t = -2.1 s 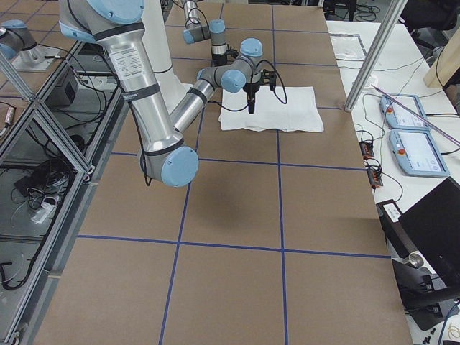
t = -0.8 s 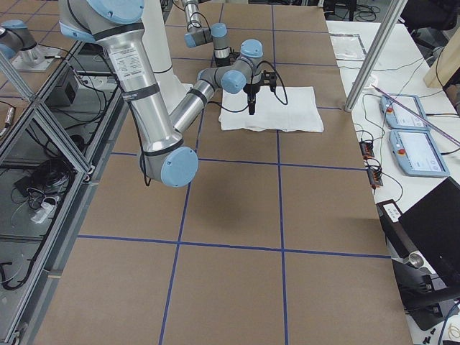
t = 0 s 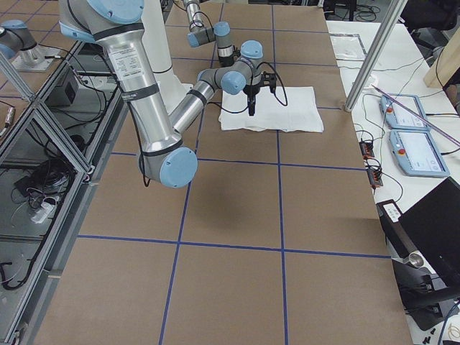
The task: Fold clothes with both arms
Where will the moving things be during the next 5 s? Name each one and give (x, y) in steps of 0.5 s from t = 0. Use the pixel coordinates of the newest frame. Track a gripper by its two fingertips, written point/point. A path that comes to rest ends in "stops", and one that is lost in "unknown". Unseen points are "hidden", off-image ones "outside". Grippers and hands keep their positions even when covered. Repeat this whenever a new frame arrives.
robot's right gripper: (251, 100)/(251, 115) (251, 101)/(251, 116) (251, 101)/(251, 116) (251, 101)/(252, 116) (251, 101)/(251, 115) (248, 98)/(244, 112) (242, 96)/(231, 106) (238, 107)/(226, 115) (232, 110)/(220, 118) (229, 113)/(218, 120) (227, 115)/(216, 123)

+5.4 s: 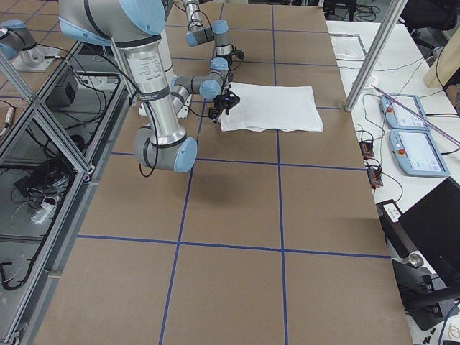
white folded garment: (271, 109) (271, 109) (271, 109) (271, 109) (270, 109) (269, 109) (264, 108) (254, 105) stops
robot's left gripper: (229, 88)/(229, 89) (229, 88)/(229, 89) (229, 89)/(229, 89) (229, 89)/(229, 89) (229, 89)/(229, 89) (229, 88)/(229, 89) (226, 83)/(226, 83) (208, 78)/(208, 78) (205, 70)/(206, 70) (226, 67)/(227, 67) (248, 70)/(248, 70)
robot's right gripper: (226, 115)/(215, 123) (227, 116)/(216, 124) (226, 117)/(215, 125) (224, 118)/(217, 123) (222, 119)/(221, 120) (223, 114)/(223, 115) (220, 111)/(220, 111) (207, 97)/(207, 98) (213, 92)/(212, 93) (232, 88)/(231, 89) (247, 92)/(246, 93)

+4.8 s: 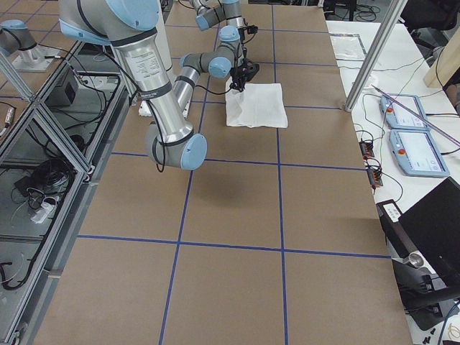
white folded garment: (254, 103) (258, 104) (261, 104) (263, 104) stops
robot's left gripper: (242, 68)/(242, 69) (256, 75)/(256, 75) (263, 77)/(263, 77) (271, 77)/(271, 78) (273, 78)/(274, 78) (275, 74)/(283, 74) (278, 59)/(287, 60) (279, 50)/(287, 52) stops
robot's right gripper: (243, 91)/(242, 92) (258, 94)/(257, 94) (271, 97)/(270, 98) (276, 97)/(275, 98) (277, 99)/(276, 100) (281, 92)/(273, 101) (276, 88)/(269, 101) (280, 93)/(276, 105) (288, 104)/(278, 114) (291, 103)/(281, 112) (289, 109)/(282, 114)

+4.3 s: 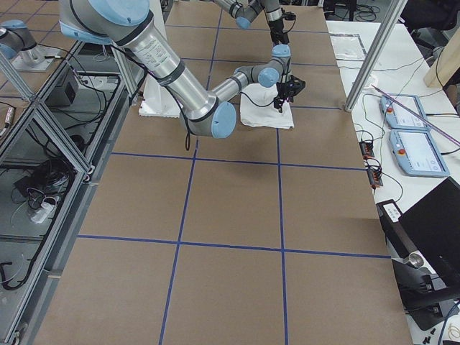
robot's left gripper: (278, 50)/(286, 52) (278, 50)/(285, 52) (278, 50)/(285, 52) (278, 50)/(286, 52) (278, 50)/(286, 52) (278, 50)/(286, 52) (279, 49)/(286, 51) (284, 40)/(290, 42) (290, 15)/(291, 20) outside outside
robot's right gripper: (291, 103)/(280, 113) (290, 107)/(282, 114) (287, 109)/(283, 113) (287, 110)/(287, 110) (287, 113)/(287, 113) (286, 116)/(284, 117) (295, 114)/(284, 119) (314, 115)/(306, 124) (330, 146)/(330, 161) (312, 186)/(318, 208) (292, 190)/(297, 212)

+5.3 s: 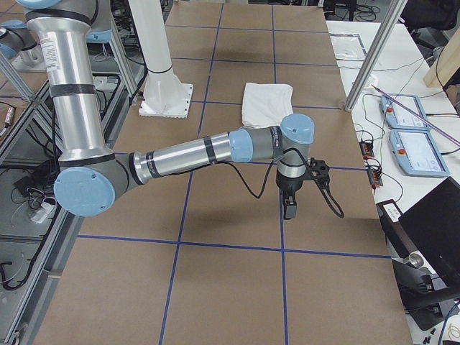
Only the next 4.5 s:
robot's right gripper: (283, 196)/(286, 218) (269, 196)/(269, 220) (255, 205)/(252, 229) (252, 216)/(250, 241) (250, 232)/(248, 257) (252, 230)/(249, 256) (254, 229)/(251, 255) (255, 228)/(253, 254) (257, 227)/(256, 253) (262, 217)/(262, 242)

